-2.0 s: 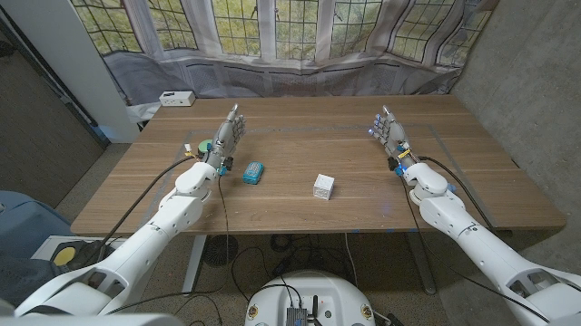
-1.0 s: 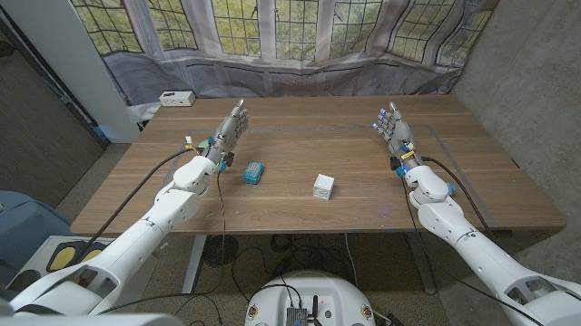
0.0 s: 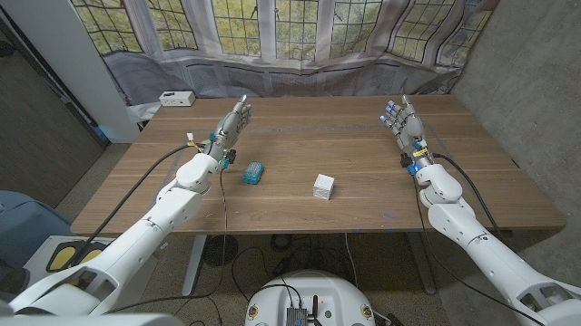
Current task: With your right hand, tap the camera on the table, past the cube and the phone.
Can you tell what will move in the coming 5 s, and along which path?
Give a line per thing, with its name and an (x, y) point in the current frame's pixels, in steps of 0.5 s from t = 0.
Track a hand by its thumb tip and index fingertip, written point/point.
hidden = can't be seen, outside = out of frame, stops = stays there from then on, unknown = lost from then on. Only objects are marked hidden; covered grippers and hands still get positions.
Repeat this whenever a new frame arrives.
left robot hand: (244, 96)/(249, 105) (242, 92)/(249, 101) (243, 92)/(249, 101) (244, 92)/(250, 101) (246, 92)/(251, 101) (248, 92)/(253, 102) (251, 93)/(255, 102) (254, 94)/(258, 103) (257, 94)/(262, 103) (261, 94)/(265, 103) (264, 93)/(268, 102)
right robot hand: (405, 96)/(390, 103) (408, 96)/(393, 102) (414, 98)/(400, 103) (421, 100)/(406, 104) (429, 102)/(413, 106) (438, 107)/(421, 111) (447, 112)/(429, 116) (458, 120)/(439, 122) (470, 127)/(449, 129) (481, 135)/(459, 135) (490, 142)/(467, 142)

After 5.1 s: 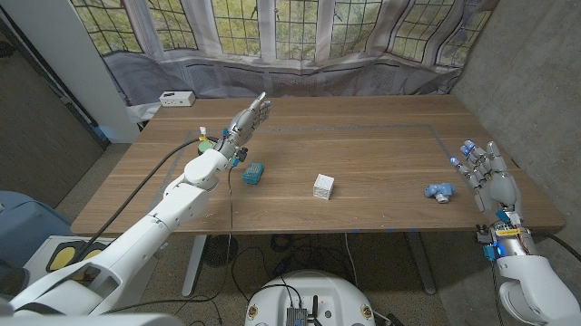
right robot hand: (491, 143)/(468, 143) (494, 146)/(473, 145) (482, 150)/(470, 145) (469, 154)/(467, 145) (461, 159)/(469, 145) (455, 164)/(472, 146) (447, 168)/(468, 148) (440, 171)/(461, 150) (433, 175)/(454, 153) (432, 173)/(451, 155) (431, 172)/(448, 158)

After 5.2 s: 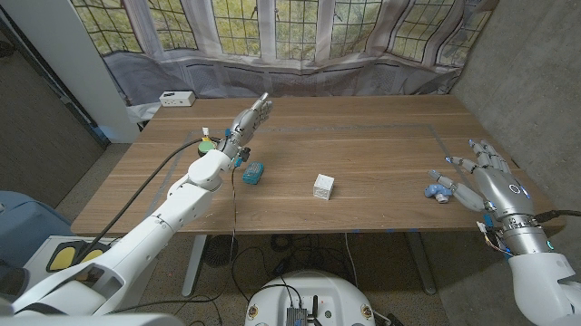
right robot hand: (430, 171)/(447, 159) (429, 172)/(446, 162) (428, 175)/(443, 167) (427, 178)/(440, 171) (425, 182)/(438, 177) (424, 185)/(438, 179) (424, 186)/(438, 182) (423, 187)/(438, 183) (422, 189)/(435, 184) (422, 190)/(433, 186) (422, 191)/(431, 187)

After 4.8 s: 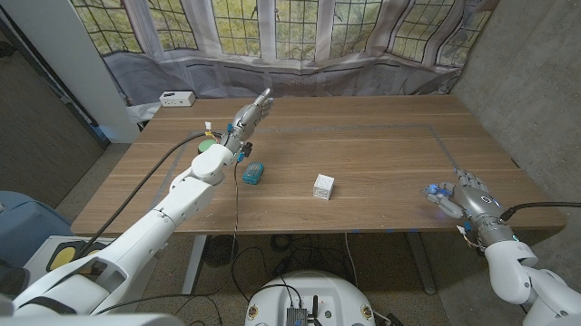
right robot hand: (422, 191)/(431, 187) (422, 191)/(430, 187) (421, 190)/(430, 187) (421, 189)/(430, 186) (420, 188)/(430, 186) (422, 189)/(431, 187) (424, 187)/(439, 183) (424, 185)/(443, 172) (424, 183)/(447, 160) (423, 180)/(446, 156) (420, 172)/(445, 149)

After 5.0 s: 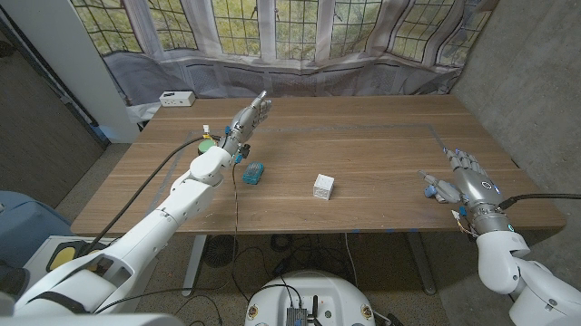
left robot hand: (265, 91)/(270, 101) (264, 91)/(269, 101) (262, 91)/(268, 100) (260, 91)/(266, 100) (258, 92)/(264, 100) stops
right robot hand: (420, 172)/(445, 149) (415, 162)/(439, 140) (409, 151)/(433, 131) (404, 141)/(426, 123) (401, 132)/(419, 117) (397, 122)/(411, 111) (394, 114)/(404, 106) (393, 106)/(398, 101) (390, 98)/(392, 97) (390, 91)/(384, 92) (382, 88)/(373, 92)

